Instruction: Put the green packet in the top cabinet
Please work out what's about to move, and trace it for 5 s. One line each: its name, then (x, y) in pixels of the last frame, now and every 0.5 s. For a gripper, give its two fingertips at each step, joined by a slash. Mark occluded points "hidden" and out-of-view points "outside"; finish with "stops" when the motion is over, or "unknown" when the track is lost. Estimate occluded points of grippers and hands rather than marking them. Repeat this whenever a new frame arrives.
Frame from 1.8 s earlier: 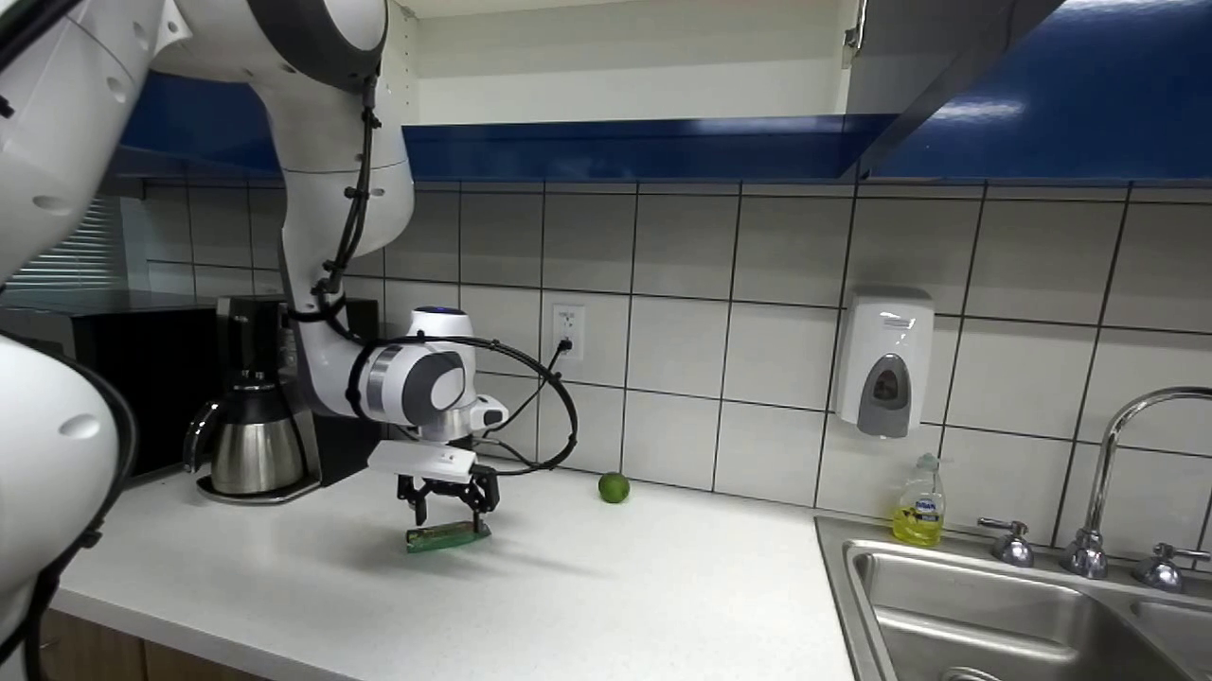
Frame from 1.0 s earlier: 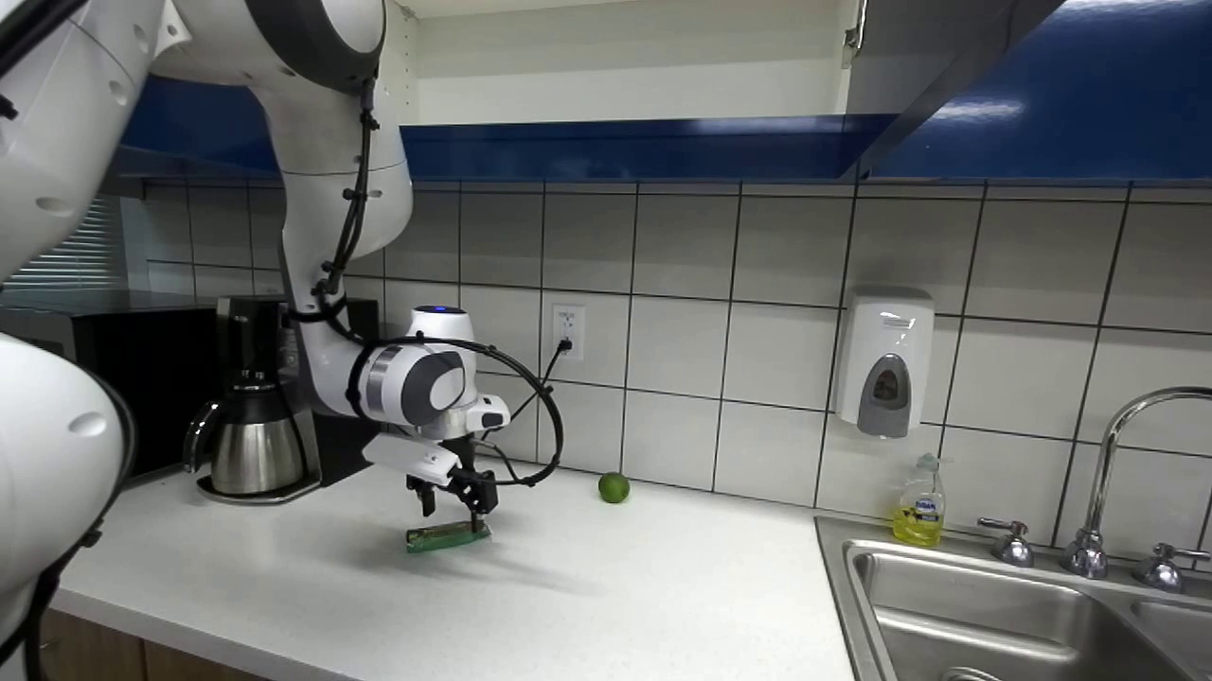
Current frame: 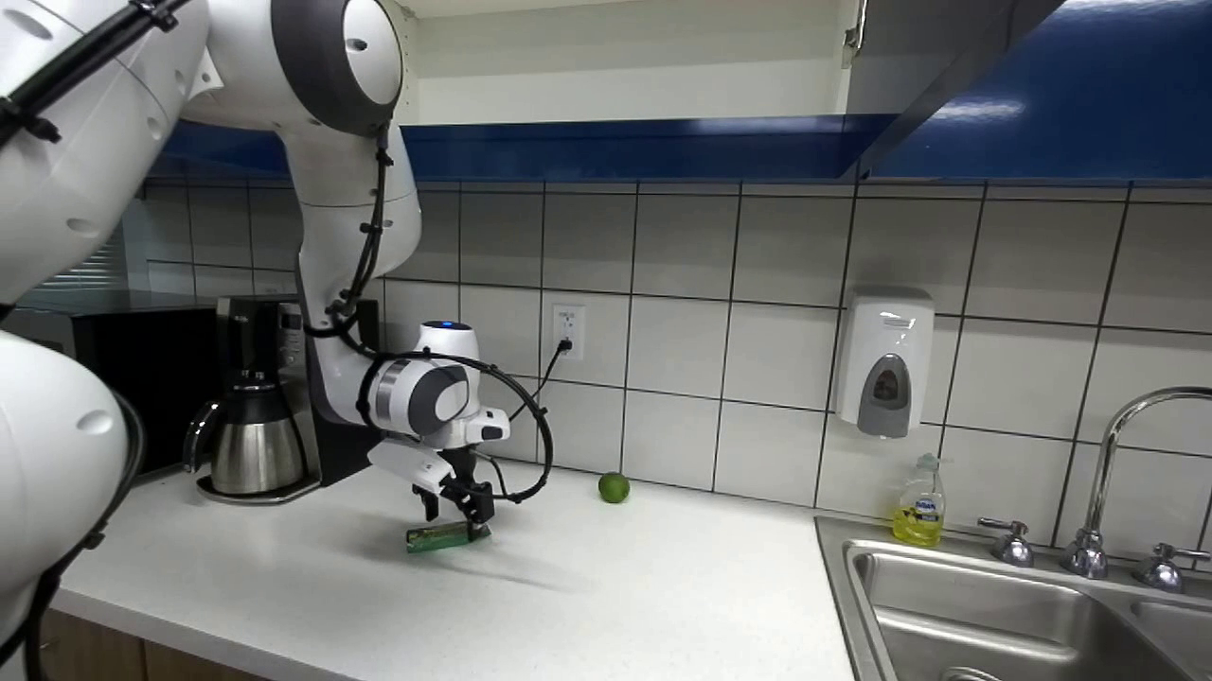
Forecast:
green packet: (447, 537) (447, 537) (447, 537) (448, 537) (449, 536) (450, 532) (446, 526) (437, 520) (428, 513) (411, 513) (388, 511)
gripper: (474, 537)/(433, 520) (468, 540)/(430, 522) (466, 542)/(431, 523) (461, 547)/(431, 531) (455, 544)/(440, 536) (455, 544)/(440, 536) (465, 522)/(449, 515) (457, 508)/(439, 502) (449, 515)/(426, 511) (437, 519)/(411, 517) (413, 518)/(385, 517)

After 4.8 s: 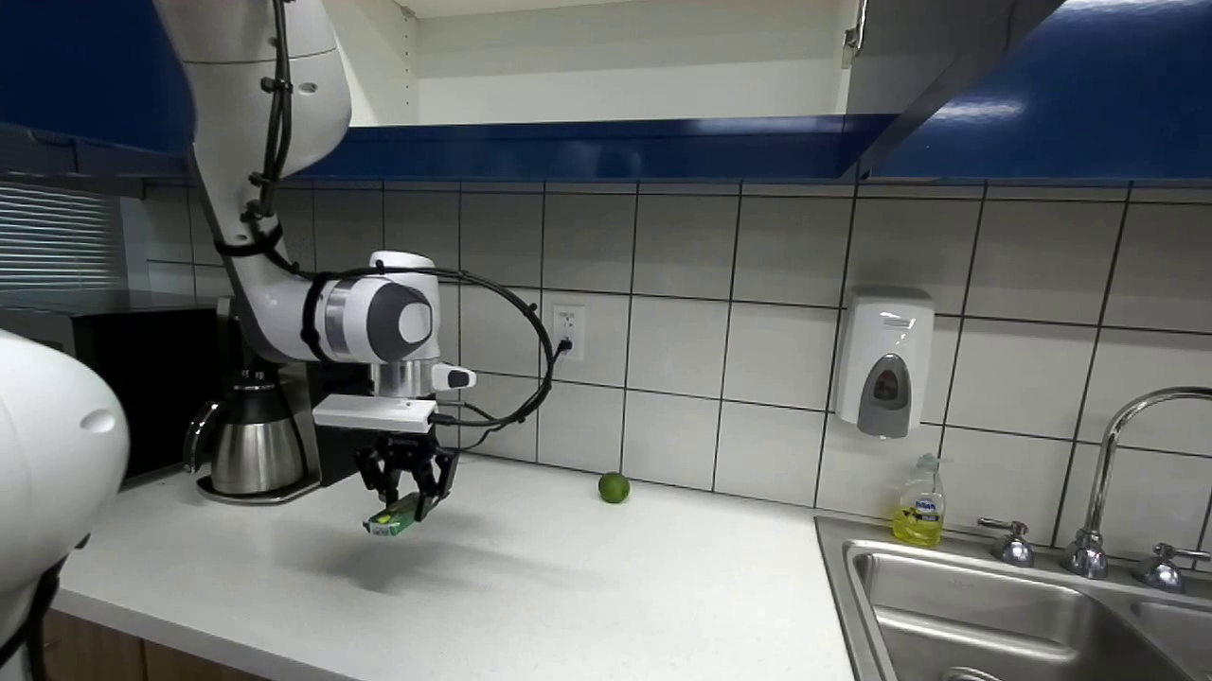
green packet: (398, 515) (374, 504) (362, 463) (363, 400) (369, 333) (366, 283) (373, 228) (382, 174) (402, 143) (423, 117) (441, 102)
gripper: (422, 520)/(395, 518) (401, 511)/(372, 511) (391, 468)/(360, 469) (395, 400)/(365, 402) (399, 334)/(370, 336) (396, 275)/(367, 279) (395, 226)/(366, 231) (403, 178)/(375, 185) (429, 140)/(403, 149) (442, 120)/(417, 128) (461, 104)/(437, 112)

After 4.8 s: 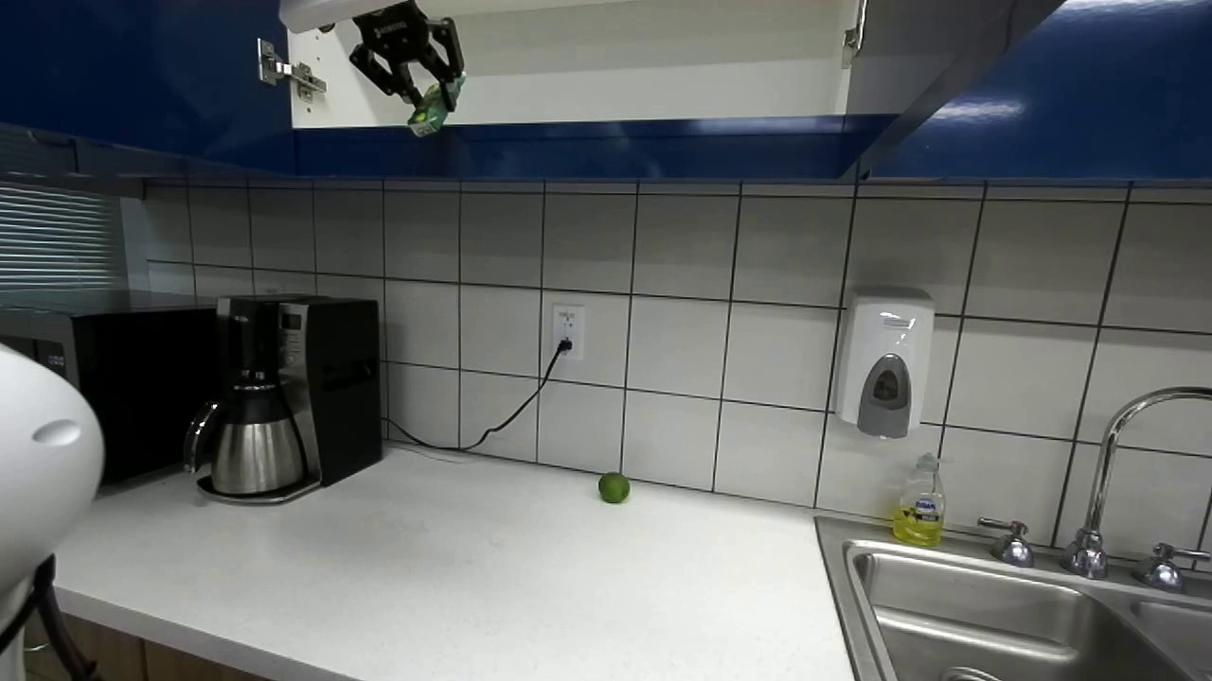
green packet: (436, 104) (448, 99) (461, 93) (469, 97) (475, 108) (481, 119) stops
gripper: (455, 109)/(430, 117) (471, 103)/(447, 110) (482, 112)/(458, 118) (488, 93)/(465, 98) (499, 112)/(476, 116) (510, 117)/(482, 122) (524, 111)/(473, 120) (520, 101)/(468, 111) (503, 82)/(447, 94) (488, 127)/(428, 140) (472, 239)/(408, 245)

